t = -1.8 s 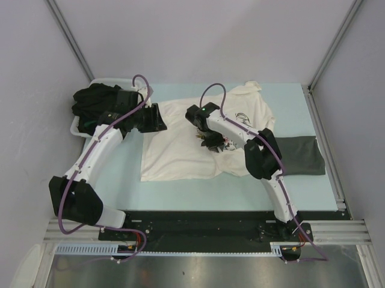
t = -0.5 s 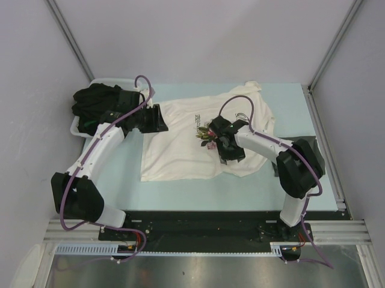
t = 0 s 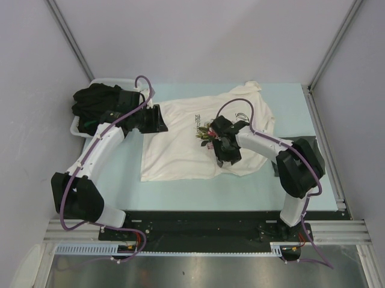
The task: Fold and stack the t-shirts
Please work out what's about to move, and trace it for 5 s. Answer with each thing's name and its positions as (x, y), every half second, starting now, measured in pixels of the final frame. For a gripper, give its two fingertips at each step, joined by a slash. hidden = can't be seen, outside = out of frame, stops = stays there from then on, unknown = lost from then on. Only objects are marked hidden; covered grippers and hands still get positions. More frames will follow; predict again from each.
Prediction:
robot's right gripper: (221, 166)/(231, 164) (222, 164)/(232, 162) (221, 168)/(230, 166) (220, 174)/(228, 173) (222, 175)/(226, 174) (225, 175)/(225, 175) (227, 174)/(227, 174) (236, 181)/(236, 181) (243, 186)/(243, 186) (238, 195)/(238, 195) (239, 196)/(239, 196)

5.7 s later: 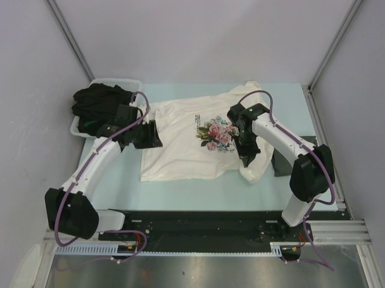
white floral t-shirt: (206, 135) (207, 135) (207, 135) (207, 134) (207, 134) (208, 134) (208, 132) (207, 131) (207, 129) stops
robot's left gripper: (153, 146)/(162, 145) (145, 165)/(156, 162) (142, 173)/(153, 169) (139, 179)/(150, 175) (140, 181)/(150, 178) (147, 178)/(147, 178) (135, 163)/(135, 163) (130, 161)/(130, 161) (130, 153)/(130, 153) stops
robot's right gripper: (246, 166)/(246, 166) (249, 161)/(249, 161) (250, 161)/(250, 161) (250, 160)/(250, 160) (251, 160)/(251, 160) (253, 160)/(253, 160) (262, 156)/(262, 156) (264, 156)/(264, 156) (256, 142)/(256, 142) (256, 136)/(256, 136) (254, 126)/(254, 126)

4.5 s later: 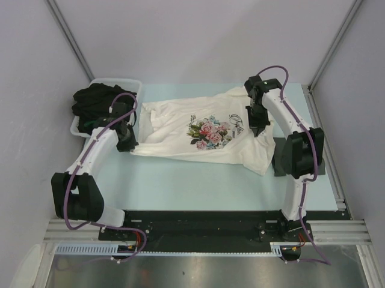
robot's left gripper: (131, 150)/(131, 150) (132, 151)/(132, 151) (132, 151)/(132, 151) (133, 146)/(133, 146) (136, 137)/(136, 137) (137, 137)/(137, 137) (138, 137)/(138, 137) (138, 137)/(138, 137) (138, 137)/(139, 137) (133, 130)/(142, 128) (138, 122)/(138, 122)
robot's right gripper: (256, 136)/(256, 136) (254, 127)/(254, 127) (255, 122)/(255, 122) (254, 121)/(254, 121) (256, 116)/(256, 116) (255, 116)/(255, 116) (252, 113)/(252, 113) (247, 115)/(247, 115) (252, 115)/(252, 115) stops

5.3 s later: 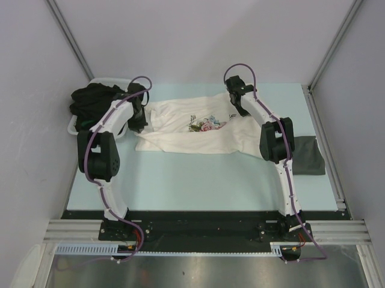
robot's left gripper: (140, 132)/(140, 132) (139, 142)/(139, 142) (141, 134)/(141, 134) (143, 127)/(143, 127) (142, 128)/(142, 128) (140, 125)/(140, 125) (141, 132)/(141, 132) (141, 132)/(141, 132) (144, 139)/(145, 139) (137, 149)/(147, 149) (134, 150)/(144, 149)
robot's right gripper: (253, 113)/(253, 113) (253, 113)/(253, 113) (253, 114)/(253, 114) (254, 115)/(254, 115) (254, 110)/(254, 110) (245, 110)/(245, 110) (242, 110)/(242, 110) (245, 110)/(248, 108) (251, 105)/(257, 102) (254, 99)/(261, 94) (259, 101)/(267, 96)

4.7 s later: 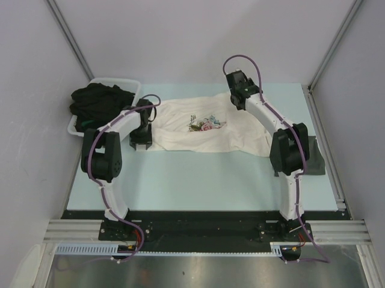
robot's left gripper: (136, 149)/(146, 148) (135, 149)/(144, 148) (141, 148)/(141, 148) (132, 153)/(132, 153) (127, 155)/(127, 155) (122, 149)/(129, 149) (126, 142)/(135, 141) (135, 135)/(144, 134) stops
robot's right gripper: (255, 103)/(262, 98) (260, 99)/(268, 94) (262, 98)/(271, 92) (263, 95)/(273, 89) (267, 99)/(280, 92) (267, 103)/(281, 96) (267, 119)/(280, 116) (255, 127)/(266, 126) (252, 134)/(261, 133) (251, 136)/(258, 135) (253, 135)/(253, 135)

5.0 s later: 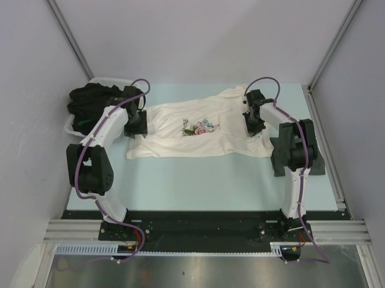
robot's left gripper: (135, 137)/(145, 137) (136, 138)/(145, 137) (136, 138)/(145, 137) (136, 136)/(146, 136) (142, 130)/(154, 129) (145, 132)/(156, 130) (144, 137)/(156, 136) (143, 139)/(155, 137) (142, 140)/(154, 139) (141, 139)/(152, 137) (139, 138)/(151, 137)
robot's right gripper: (253, 135)/(253, 135) (255, 124)/(255, 124) (254, 125)/(254, 125) (255, 123)/(260, 122) (256, 90)/(267, 88) (266, 111)/(276, 111) (267, 116)/(275, 116) (266, 111)/(275, 111) (262, 117)/(270, 116) (263, 118)/(270, 117) (266, 120)/(269, 120)

